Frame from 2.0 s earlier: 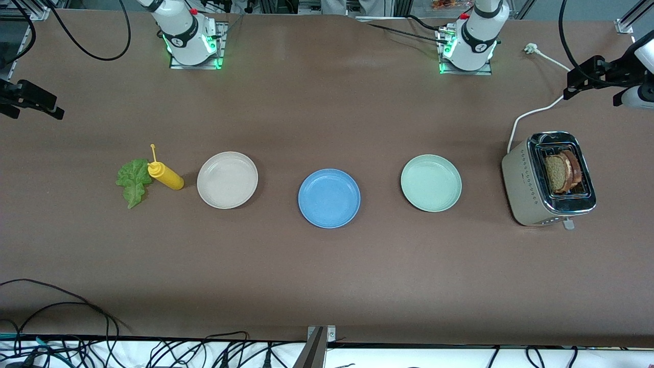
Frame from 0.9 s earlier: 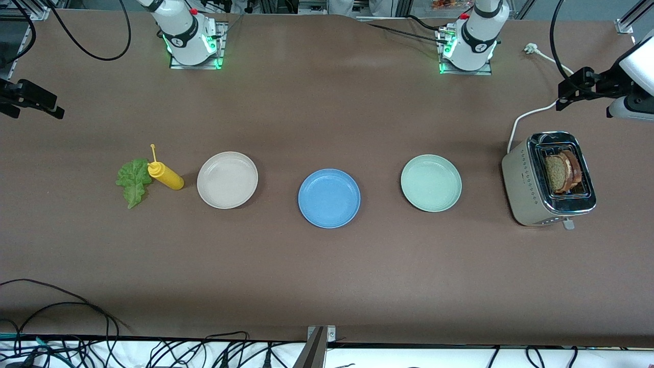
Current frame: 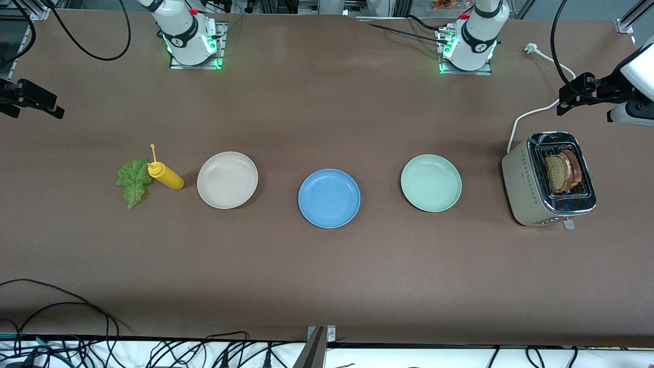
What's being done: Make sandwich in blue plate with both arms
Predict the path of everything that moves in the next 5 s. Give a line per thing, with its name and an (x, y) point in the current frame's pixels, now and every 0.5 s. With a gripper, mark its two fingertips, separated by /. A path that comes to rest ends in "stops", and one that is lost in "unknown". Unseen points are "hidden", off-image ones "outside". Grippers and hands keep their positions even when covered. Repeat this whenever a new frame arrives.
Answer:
robot's left gripper: (560, 111)/(607, 117) (560, 111)/(607, 117) (559, 111)/(606, 117) (559, 111)/(606, 117) (559, 111)/(606, 117) (547, 109)/(593, 117) (547, 109)/(593, 117) (547, 109)/(594, 117) (551, 110)/(597, 117) (552, 112)/(598, 118) (569, 121)/(618, 124)
robot's right gripper: (19, 113)/(60, 115) (7, 111)/(47, 114) (7, 111)/(48, 114) (9, 112)/(50, 114) (9, 112)/(50, 114) (9, 112)/(50, 114) (6, 111)/(47, 114) stops

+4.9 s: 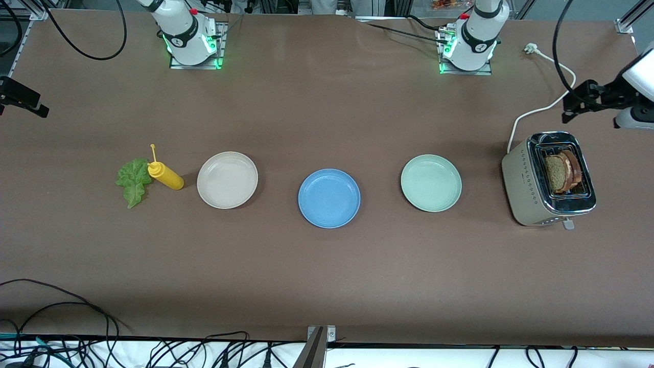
robot's left gripper: (564, 119)/(612, 123) (573, 133)/(620, 134) (571, 140)/(616, 140) (566, 142)/(609, 143) (550, 161)/(588, 161) (550, 168)/(585, 167) (547, 170)/(578, 170) (551, 171)/(570, 171) (555, 171)/(564, 171) (562, 170)/(566, 170) (585, 160)/(588, 160)

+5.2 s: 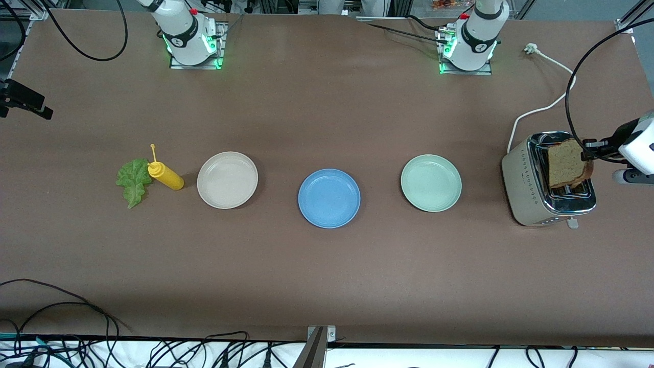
brown bread slice: (565, 164) (492, 173) (420, 183) (364, 190) (328, 195) (323, 195) (325, 194) (335, 197) (342, 201) stops
robot's left gripper: (583, 156)/(587, 156) (526, 157)/(529, 158) (430, 180)/(433, 180) (374, 187)/(376, 187) (335, 194)/(337, 194) (330, 194)/(332, 193) (332, 192)/(334, 191) (345, 194)/(349, 194) (356, 198)/(374, 195) (371, 202)/(392, 197) (437, 202)/(458, 199)
robot's right gripper: (7, 113)/(49, 115) (7, 113)/(49, 115) (7, 113)/(49, 115) (7, 113)/(49, 115) (7, 113)/(48, 115) (7, 113)/(49, 115) (7, 113)/(49, 115) (8, 113)/(49, 116) (8, 113)/(49, 116) (23, 119)/(64, 120) (62, 139)/(101, 137)

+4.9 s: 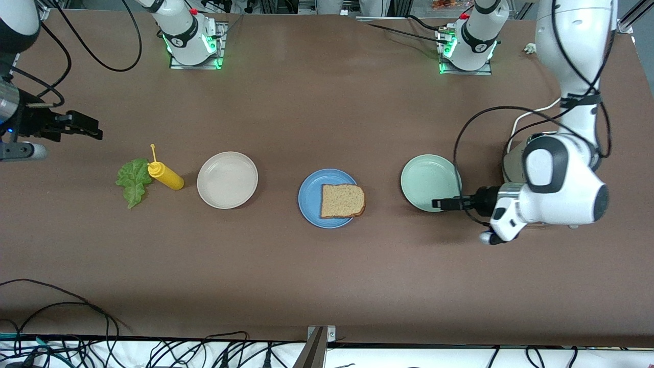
green lettuce leaf: (134, 181) (134, 181) (134, 181) (134, 181) (134, 181) (135, 179) (128, 175) (107, 165) (117, 147) (177, 140) (259, 162)
robot's left gripper: (432, 203)/(452, 200) (478, 189)/(505, 189) (519, 177)/(551, 177) (556, 163)/(596, 163) (595, 143)/(641, 142) (589, 144)/(634, 144) stops
robot's right gripper: (59, 137)/(98, 136) (52, 164)/(89, 158) (75, 182)/(104, 175) (107, 186)/(130, 180) (117, 186)/(135, 181) (130, 183)/(131, 183) (120, 180)/(121, 180) (93, 169)/(94, 168) (103, 149)/(104, 149) (167, 146)/(168, 146) (249, 168)/(250, 168)

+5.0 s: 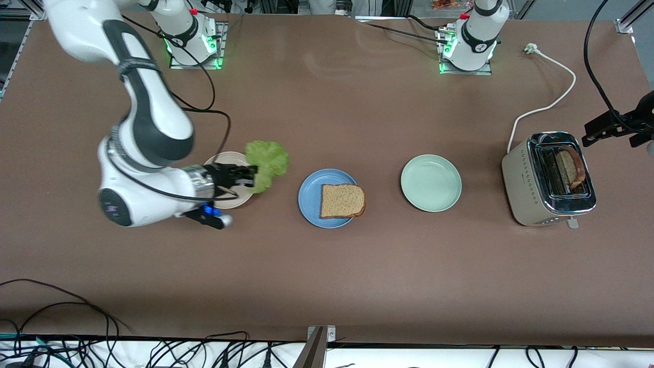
green lettuce leaf: (266, 164) (316, 184) (326, 189) (330, 191) (334, 193) stops
robot's right gripper: (255, 169)/(256, 170) (309, 189)/(310, 189) (327, 195)/(328, 195) (325, 197)/(333, 202) (300, 201)/(324, 209) (257, 196)/(287, 198) (199, 185)/(233, 181) (133, 177)/(167, 164) (84, 176)/(108, 154) (103, 189)/(114, 161) (134, 194)/(135, 166)

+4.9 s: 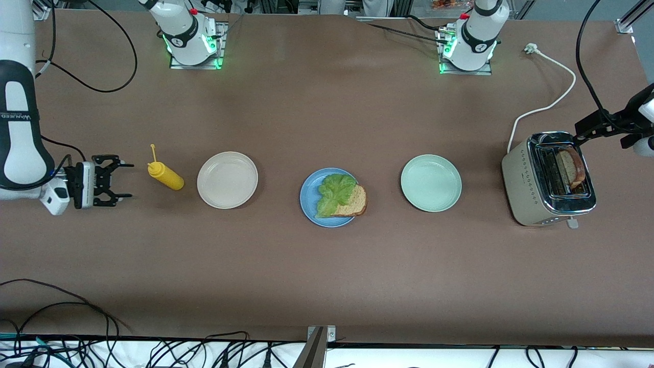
yellow mustard bottle: (166, 175) (165, 175) (164, 176) (163, 176) (162, 177) (163, 182) (184, 181) (225, 176) (256, 187) (281, 202) (286, 201)
robot's right gripper: (130, 194)/(132, 166) (159, 189)/(158, 163) (169, 187)/(167, 161) (174, 179)/(173, 171) (167, 178)/(166, 173) (163, 182)/(164, 177) (176, 187)/(177, 182) (216, 181)/(217, 175) (260, 195)/(260, 190) (275, 208)/(274, 204) (280, 207)/(279, 202)

